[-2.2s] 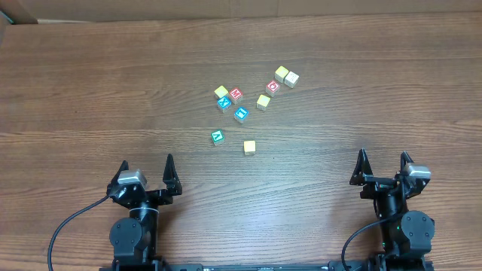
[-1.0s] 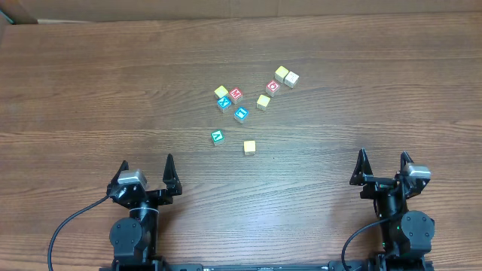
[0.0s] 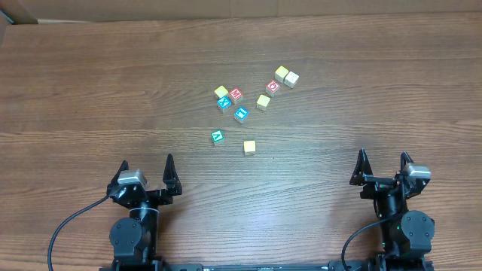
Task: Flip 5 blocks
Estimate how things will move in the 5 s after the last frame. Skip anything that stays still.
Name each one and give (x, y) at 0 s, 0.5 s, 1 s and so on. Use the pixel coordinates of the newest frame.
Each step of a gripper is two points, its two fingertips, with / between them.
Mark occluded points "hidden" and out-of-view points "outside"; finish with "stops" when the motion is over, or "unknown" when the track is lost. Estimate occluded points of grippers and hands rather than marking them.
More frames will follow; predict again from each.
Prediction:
robot's left gripper: (127, 164)/(164, 157) (127, 164)/(164, 157) (127, 164)/(164, 157) (127, 164)/(164, 157) (131, 161)/(168, 156) (158, 166)/(191, 166) (162, 140)/(195, 133) (172, 152)/(198, 145) (197, 152)/(221, 148) (209, 148)/(225, 141) (210, 143)/(225, 136)
robot's right gripper: (361, 150)/(400, 153) (361, 150)/(400, 153) (362, 150)/(401, 152) (349, 153)/(384, 148) (335, 140)/(366, 137) (300, 140)/(327, 138) (274, 166)/(301, 157) (283, 153)/(316, 155) (287, 155)/(322, 163) stops

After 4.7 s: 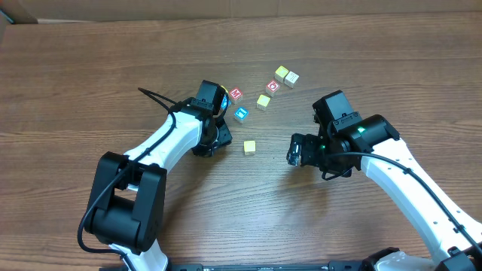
green letter block: hidden hidden (218, 136) (221, 147) hidden hidden hidden (248, 204) stops
robot's left gripper: (212, 145)/(223, 139) (209, 141)/(219, 136) (212, 139)/(217, 137) (214, 147)/(218, 145) (239, 192)/(243, 192) (248, 204)/(254, 203) (234, 206)/(259, 202) (202, 175)/(230, 164) (178, 157)/(205, 143) (178, 156)/(206, 143) (210, 148)/(234, 141)
robot's right gripper: (288, 157)/(323, 166) (288, 159)/(324, 167) (289, 160)/(324, 167) (289, 160)/(324, 167) (290, 162)/(326, 169) (290, 162)/(326, 169) (290, 160)/(325, 168) (283, 149)/(317, 154) (242, 161)/(273, 158) (240, 152)/(266, 151) (288, 109)/(321, 119)

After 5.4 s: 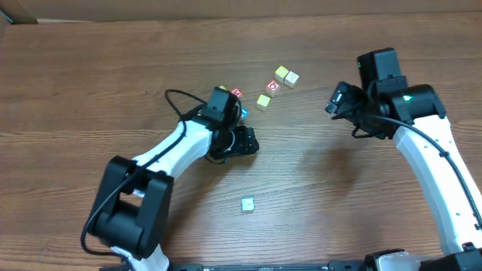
yellow block: hidden hidden (242, 153) hidden hidden (229, 207) stops
robot's left gripper: (236, 150)/(257, 146) (254, 142)/(259, 141) (242, 140)/(246, 139) (225, 166)/(229, 165) (224, 198)/(228, 197) (226, 202)/(230, 201) (222, 203)/(237, 199) (214, 193)/(232, 186) (225, 133)/(248, 128) (235, 109)/(260, 118) (225, 104)/(245, 112)
robot's right gripper: (333, 104)/(365, 121) (331, 108)/(364, 125) (330, 110)/(364, 126) (330, 113)/(365, 129) (327, 116)/(362, 132) stops

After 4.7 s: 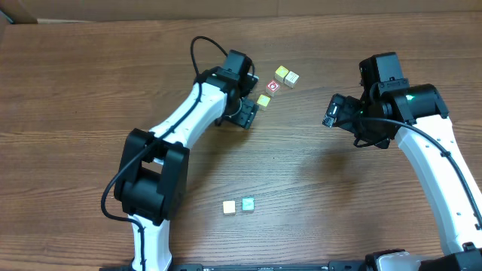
robot's left gripper: (228, 109)/(249, 118) (232, 104)/(249, 111) (241, 108)/(250, 112) (240, 109)/(251, 113) (241, 113)/(251, 118) (243, 112)/(248, 114) (240, 113)/(244, 114) (218, 110)/(223, 110) (202, 175)/(206, 175) (203, 209)/(207, 208) (209, 211)/(213, 210)
robot's right gripper: (326, 118)/(363, 133) (326, 118)/(363, 133) (326, 119)/(363, 134) (327, 120)/(363, 135) (326, 119)/(363, 133) (326, 118)/(363, 133) (326, 119)/(363, 134) (328, 128)/(365, 142) (316, 149)/(352, 161) (290, 173)/(325, 180) (289, 172)/(324, 181)

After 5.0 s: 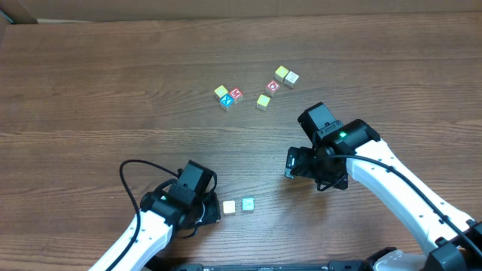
robot's left gripper: (209, 211)/(213, 210) (217, 203)/(220, 202) (208, 210)/(227, 204) (198, 192)/(216, 187) (201, 204)/(202, 204) (203, 218)/(203, 218) (204, 217)/(204, 217) (208, 208)/(208, 208) (214, 206)/(214, 206) (216, 207)/(216, 207) (215, 210)/(216, 210)
robot's right gripper: (289, 172)/(324, 181) (288, 172)/(323, 180) (288, 172)/(323, 180) (288, 171)/(323, 179) (302, 174)/(310, 175) (292, 189)/(297, 189) (290, 195)/(295, 195) (283, 194)/(289, 193) (280, 195)/(285, 195) (270, 205)/(275, 203) (266, 205)/(269, 204)

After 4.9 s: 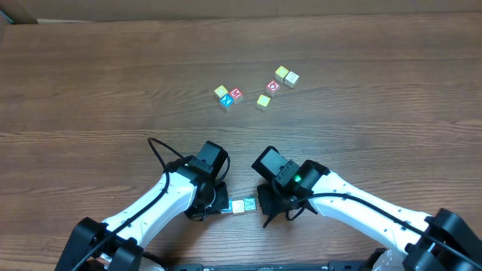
robot's left gripper: (216, 208)/(216, 208) (210, 192)/(210, 192) (220, 193)/(220, 193) (221, 196)/(221, 196) (223, 198)/(223, 198) (223, 198)/(223, 198) (224, 200)/(224, 200) (217, 196)/(217, 196) (205, 197)/(205, 197) (207, 213)/(207, 213) (209, 213)/(209, 213)
robot's right gripper: (267, 204)/(270, 204) (264, 204)/(268, 203) (264, 204)/(268, 203) (265, 204)/(268, 203) (265, 204)/(268, 203) (265, 204)/(269, 204) (265, 204)/(269, 204) (264, 203)/(268, 202) (273, 196)/(273, 196) (270, 194)/(270, 194) (267, 202)/(267, 202)

